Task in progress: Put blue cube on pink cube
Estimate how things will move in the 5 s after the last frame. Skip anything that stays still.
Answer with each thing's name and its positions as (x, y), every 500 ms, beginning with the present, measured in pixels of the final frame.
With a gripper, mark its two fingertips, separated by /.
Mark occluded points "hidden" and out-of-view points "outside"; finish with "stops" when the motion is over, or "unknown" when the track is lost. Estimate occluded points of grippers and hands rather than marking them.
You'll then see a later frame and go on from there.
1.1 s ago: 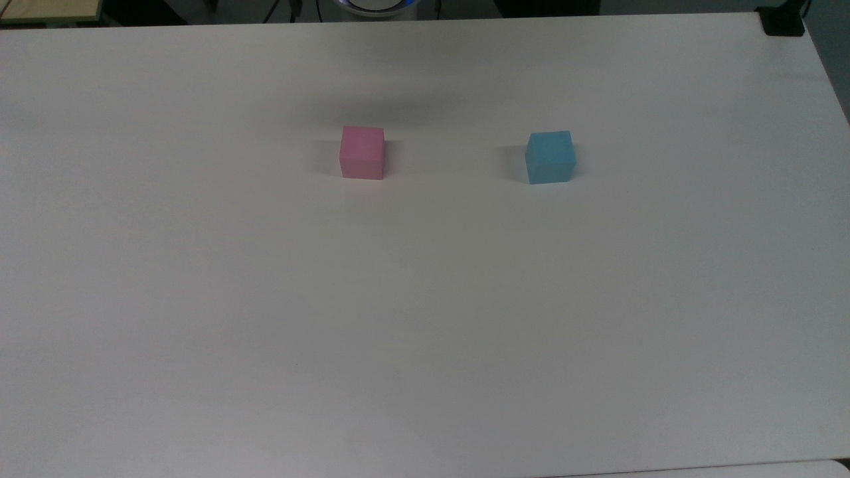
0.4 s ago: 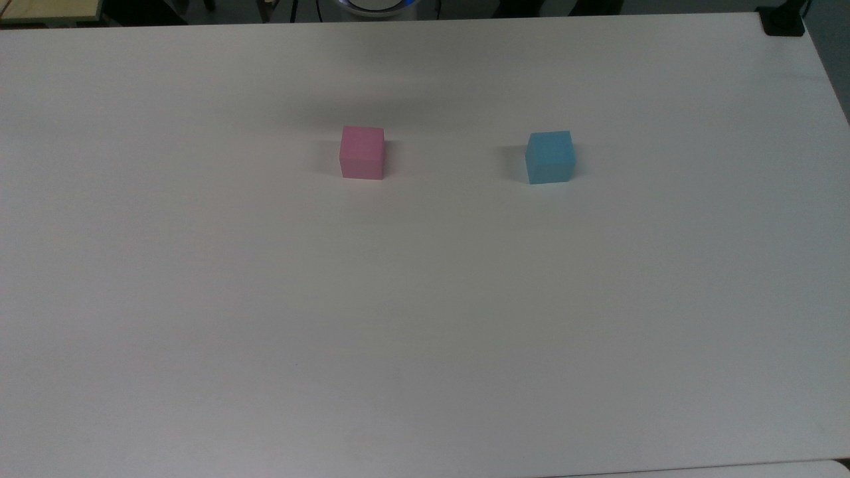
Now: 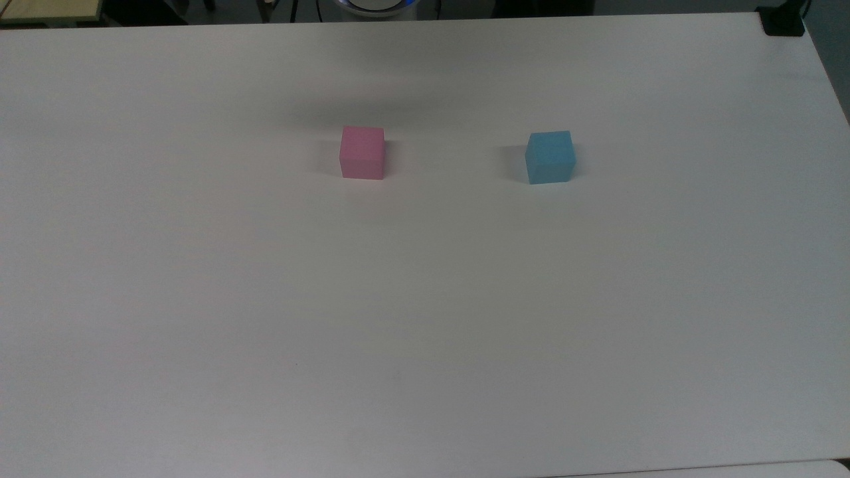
gripper: (187, 8)/(265, 15) (187, 8)/(265, 15) (188, 8)/(265, 15) (193, 11)/(271, 18) (217, 29)/(293, 33) (291, 52)/(366, 49) (495, 91)/(561, 86) (585, 103)/(644, 101) (545, 137)/(601, 139) (530, 155)/(582, 156) (532, 162)/(571, 163)

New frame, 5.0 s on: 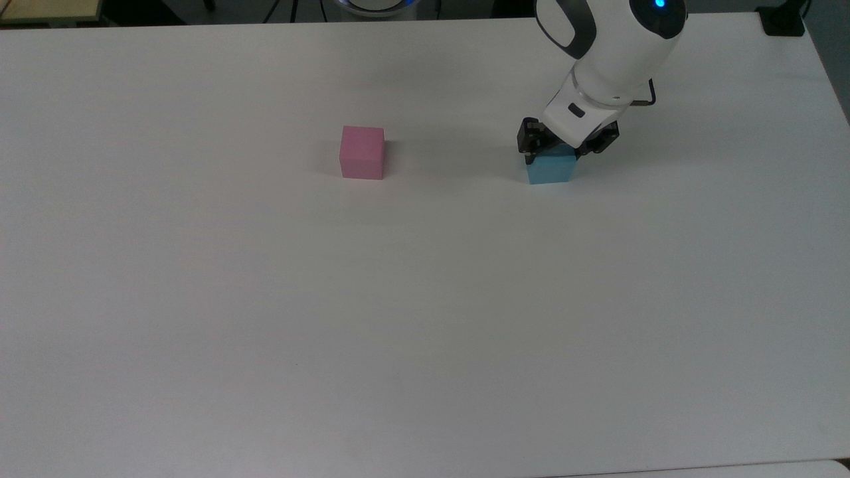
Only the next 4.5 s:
blue cube: (550, 157) (541, 126) (433, 109) (350, 120) (338, 131) (351, 128) (364, 128) stops
gripper: (532, 163)/(571, 163) (525, 132)/(564, 133) (402, 107)/(446, 111) (319, 114)/(362, 118) (317, 133)/(357, 135) (338, 130)/(377, 129) (344, 131)/(382, 131) (331, 127)/(389, 129) (311, 110)/(375, 120) (313, 49)/(386, 61)

